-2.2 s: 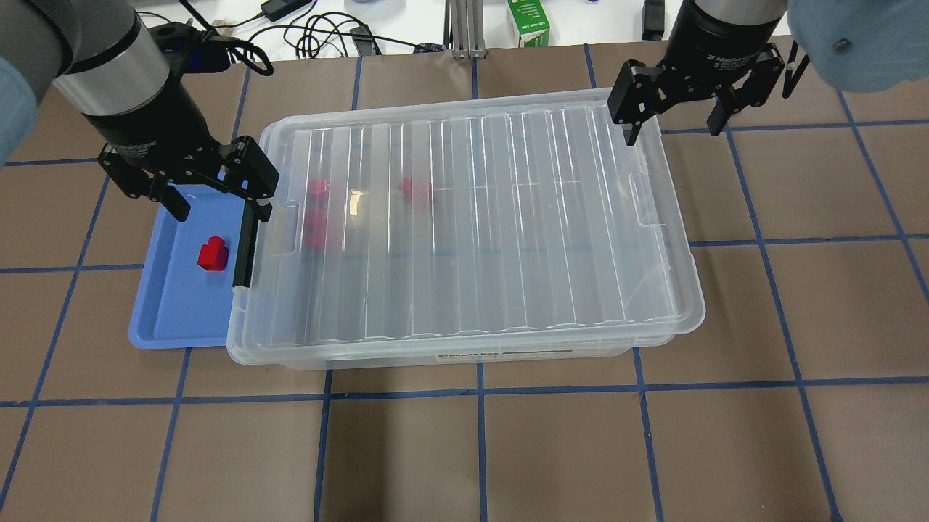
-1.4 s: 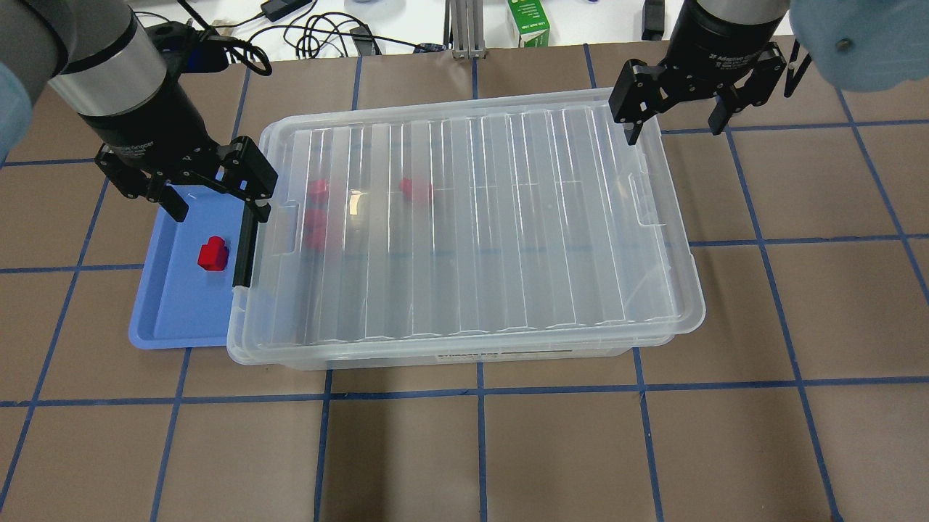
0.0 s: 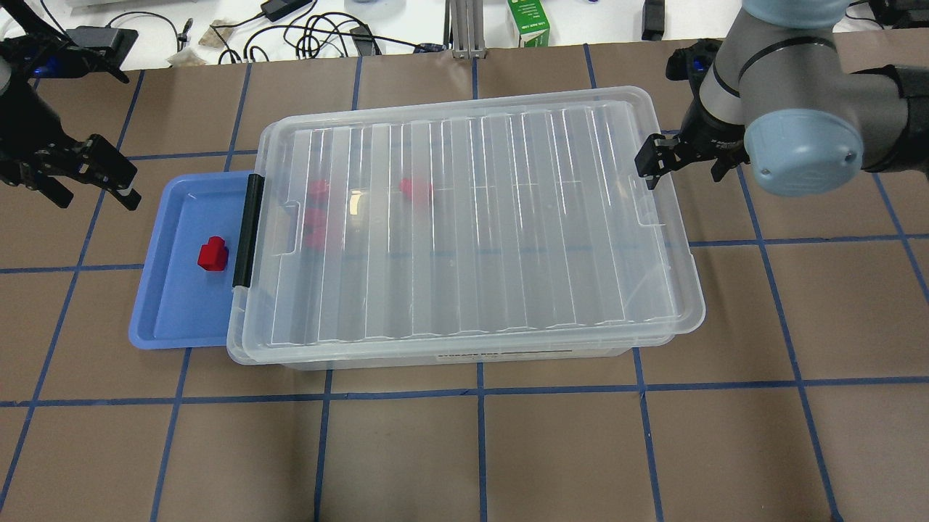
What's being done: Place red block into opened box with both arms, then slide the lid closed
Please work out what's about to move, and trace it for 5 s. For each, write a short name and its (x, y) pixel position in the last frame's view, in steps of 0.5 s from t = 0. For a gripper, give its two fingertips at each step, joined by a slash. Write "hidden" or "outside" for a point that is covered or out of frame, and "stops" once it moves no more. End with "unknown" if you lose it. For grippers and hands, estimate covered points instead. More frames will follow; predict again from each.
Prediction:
clear plastic lid: (462, 222) (462, 222) (504, 218) (542, 216) (575, 215) (602, 215) (613, 215) stops
red block: (213, 254) (213, 254) (213, 254) (213, 254) (213, 254) (213, 254) (209, 253) (204, 236) (211, 183) (225, 138) (297, 177)
robot's left gripper: (71, 203)/(135, 204) (81, 216)/(137, 215) (122, 233)/(173, 232) (154, 242)/(202, 239) (175, 252)/(222, 250) (185, 261)/(228, 259) (194, 264)/(226, 261) (194, 249)/(212, 248) (158, 181)/(178, 180) (225, 145)/(248, 143) (302, 191)/(325, 189)
robot's right gripper: (651, 182)/(711, 175) (653, 185)/(713, 178) (695, 178)/(755, 173) (730, 175)/(792, 170) (769, 172)/(831, 167) (796, 174)/(859, 169) (801, 175)/(865, 169) (813, 175)/(878, 171) (816, 163)/(883, 158) (855, 126)/outside (836, 127)/(920, 121)

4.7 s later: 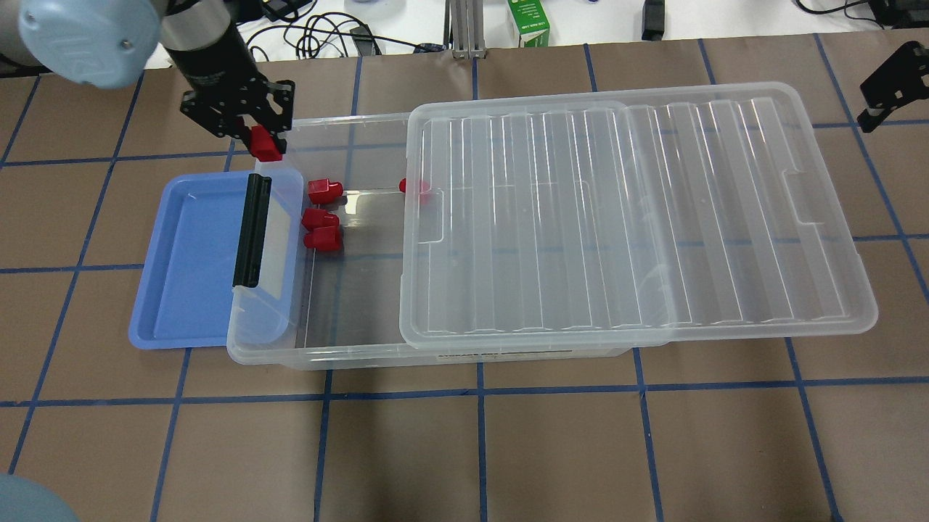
red block: (263, 144) (320, 201) (340, 231) (349, 242) (357, 250) stops
robot's left gripper: (273, 161)/(297, 158) (315, 211)/(337, 208) (336, 238)/(357, 236) (345, 252)/(364, 250) (351, 257)/(369, 255) (350, 258)/(376, 255) (328, 241)/(379, 235) (291, 201)/(350, 194) (243, 167)/(314, 159) (226, 182)/(301, 174) (198, 208)/(274, 205)
robot's right gripper: (864, 127)/outside (788, 122)/(872, 118) (682, 124)/(763, 123) (659, 124)/(739, 123) (662, 120)/(741, 119) (666, 118)/(746, 118) (670, 115)/(750, 114) (760, 103)/(842, 98) (905, 112)/outside outside (868, 193)/outside

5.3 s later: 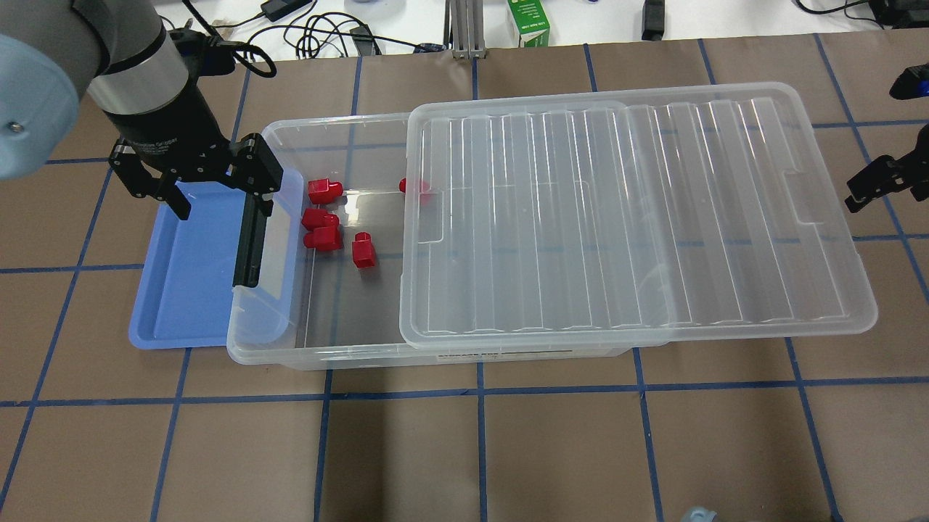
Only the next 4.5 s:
clear plastic lid: (620, 215) (613, 215) (574, 215) (533, 217) (493, 220) (463, 222) stops
robot's right gripper: (852, 205)/(914, 195) (835, 203)/(896, 194) (786, 194)/(846, 187) (727, 186)/(787, 182) (682, 184)/(742, 179) (681, 173)/(742, 167) (712, 125)/(781, 119) (720, 115)/(800, 110) (655, 125)/(736, 122) (649, 127)/(729, 125)

